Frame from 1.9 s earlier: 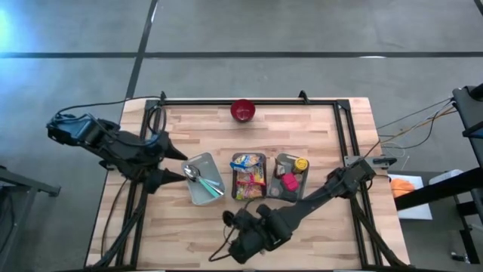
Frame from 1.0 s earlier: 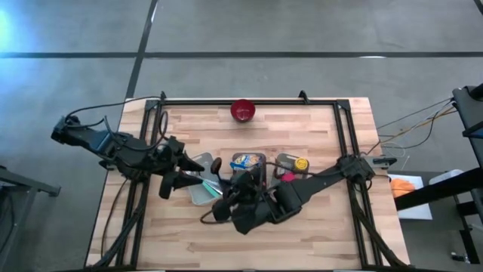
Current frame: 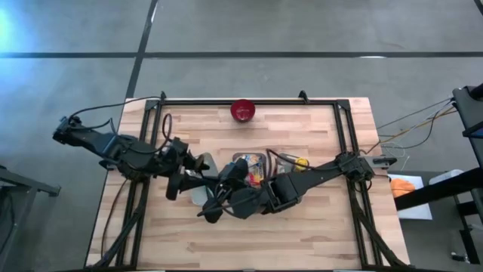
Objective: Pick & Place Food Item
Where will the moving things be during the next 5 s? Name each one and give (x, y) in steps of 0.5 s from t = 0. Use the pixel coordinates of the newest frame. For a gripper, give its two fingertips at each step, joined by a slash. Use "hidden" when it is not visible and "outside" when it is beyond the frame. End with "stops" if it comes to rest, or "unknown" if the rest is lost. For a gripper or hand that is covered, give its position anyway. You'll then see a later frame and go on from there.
black spoon: (205, 177) (201, 173) (197, 169) (186, 157) (171, 140) (165, 133) (163, 130) (164, 132) (167, 136) (170, 140) (175, 143)
robot's left gripper: (210, 168)/(209, 182) (210, 175)/(210, 175) (207, 172)/(207, 172) (195, 149)/(195, 149) (174, 131)/(174, 131) (159, 120)/(159, 120) (157, 118)/(157, 118) (164, 124)/(164, 124) (169, 129)/(169, 129) (176, 136)/(176, 136) (181, 139)/(181, 139)
robot's right gripper: (204, 178)/(204, 178) (202, 179)/(202, 179) (202, 179)/(202, 178) (197, 184)/(205, 175) (192, 168)/(201, 158) (191, 157)/(198, 147) (188, 154)/(195, 145) (187, 153)/(188, 150) (186, 157)/(188, 153) (183, 161)/(188, 151) (185, 156)/(186, 155)

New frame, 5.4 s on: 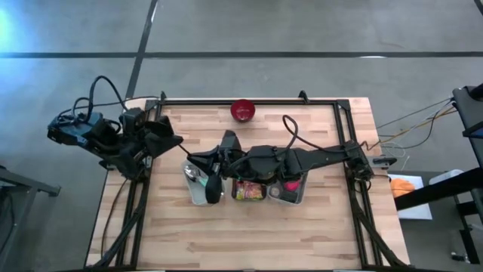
black spoon: (180, 146) (184, 144) (188, 153) (192, 163) (196, 169) (200, 174) stops
robot's left gripper: (181, 141)/(181, 141) (185, 139)/(178, 148) (177, 149)/(168, 160) (167, 153)/(154, 167) (166, 153)/(154, 168) (166, 153)/(154, 168) (167, 153)/(156, 167) (167, 153)/(156, 167) (173, 158)/(164, 172) stops
robot's right gripper: (189, 156)/(189, 156) (192, 151)/(192, 151) (198, 144)/(198, 144) (201, 168)/(201, 168) (207, 187)/(207, 187) (208, 181)/(208, 181) (208, 183)/(208, 183) (211, 181)/(211, 181) stops

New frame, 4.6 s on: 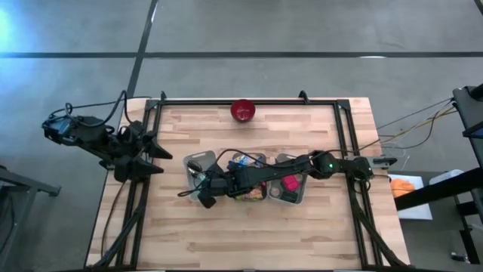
robot's right gripper: (212, 182)/(212, 182) (212, 182)/(212, 182) (210, 180)/(210, 180) (209, 181)/(209, 181) (210, 183)/(210, 183) (210, 184)/(210, 184) (209, 185)/(210, 184) (206, 187)/(212, 181) (203, 187)/(208, 179) (233, 176)/(239, 168) (271, 177)/(277, 168)

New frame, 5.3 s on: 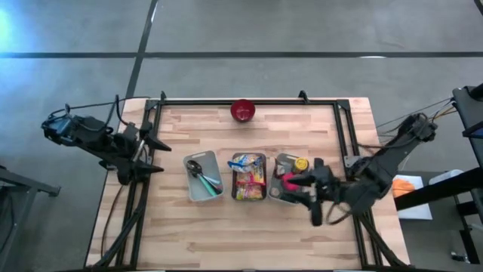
robot's left gripper: (172, 150)/(165, 170) (174, 152)/(167, 170) (172, 145)/(169, 160) (182, 156)/(179, 170) (190, 162)/(188, 177) stops
robot's right gripper: (282, 191)/(284, 180) (305, 181)/(305, 174) (306, 165)/(303, 156) (307, 160)/(305, 152) (307, 165)/(305, 157) stops

